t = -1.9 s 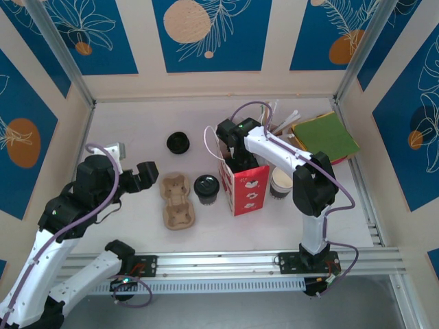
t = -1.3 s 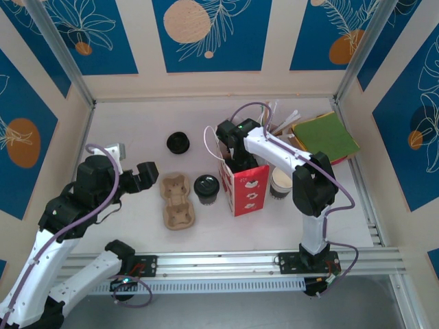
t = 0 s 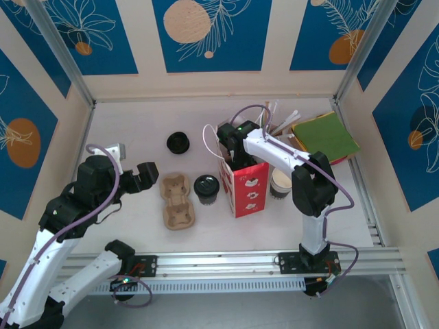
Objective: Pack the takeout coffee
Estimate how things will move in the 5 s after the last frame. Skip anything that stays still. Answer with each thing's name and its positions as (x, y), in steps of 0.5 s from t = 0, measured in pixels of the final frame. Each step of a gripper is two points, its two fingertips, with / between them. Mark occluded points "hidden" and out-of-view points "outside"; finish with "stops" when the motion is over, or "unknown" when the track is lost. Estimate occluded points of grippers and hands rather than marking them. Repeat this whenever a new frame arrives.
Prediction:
robot's right gripper: (239, 183)/(246, 181) (238, 183)/(246, 181) (238, 183)/(246, 181) (238, 183)/(246, 181) (238, 183)/(246, 181) (238, 182)/(246, 181) (236, 182)/(247, 179) (235, 181)/(248, 178) (235, 179)/(250, 176) (235, 178)/(250, 175) (234, 176)/(250, 172)

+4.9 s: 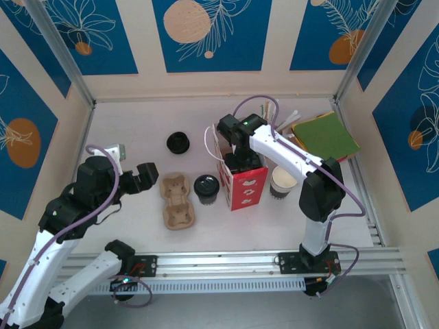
robot's left gripper: (127, 172)/(153, 166) (128, 172)/(153, 166) (128, 172)/(153, 166) (128, 172)/(154, 166) (130, 173)/(156, 168) (135, 172)/(160, 167) (139, 169)/(164, 165) stops
robot's right gripper: (234, 176)/(250, 173) (234, 175)/(250, 171) (235, 171)/(250, 168) (234, 167)/(248, 165) (234, 162)/(249, 159) (233, 157)/(248, 155) (235, 151)/(250, 149) (235, 149)/(251, 147) (236, 146)/(252, 144) (236, 145)/(251, 144) (236, 142)/(252, 141)

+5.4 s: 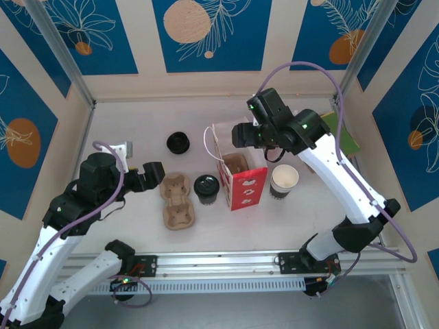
robot's left gripper: (137, 169)/(161, 165) (139, 171)/(163, 168) (142, 177)/(165, 172) (150, 181)/(173, 172) (148, 178)/(173, 168) (125, 184)/(151, 173) (105, 198)/(133, 186) (104, 200)/(132, 188) (111, 199)/(138, 188) (113, 198)/(140, 189) (115, 198)/(142, 189)
robot's right gripper: (239, 137)/(260, 135) (242, 135)/(272, 135) (244, 138)/(273, 138) (250, 144)/(276, 142) (225, 153)/(249, 145) (186, 175)/(213, 161) (169, 182)/(193, 170) (185, 185)/(207, 176) (195, 183)/(218, 177) stops

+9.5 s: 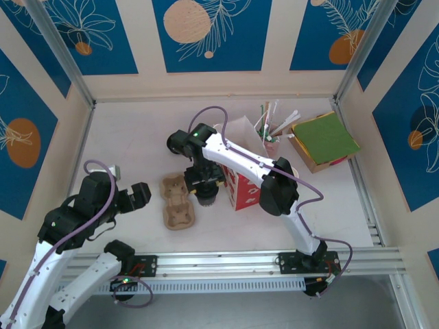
robot's left gripper: (118, 197)/(145, 189) (118, 197)/(145, 189) (118, 197)/(145, 189) (119, 197)/(145, 189) (119, 197)/(145, 189) (119, 197)/(146, 189) (119, 197)/(146, 189) (120, 196)/(146, 188) (122, 196)/(148, 188) (127, 195)/(152, 188) (128, 195)/(153, 188)

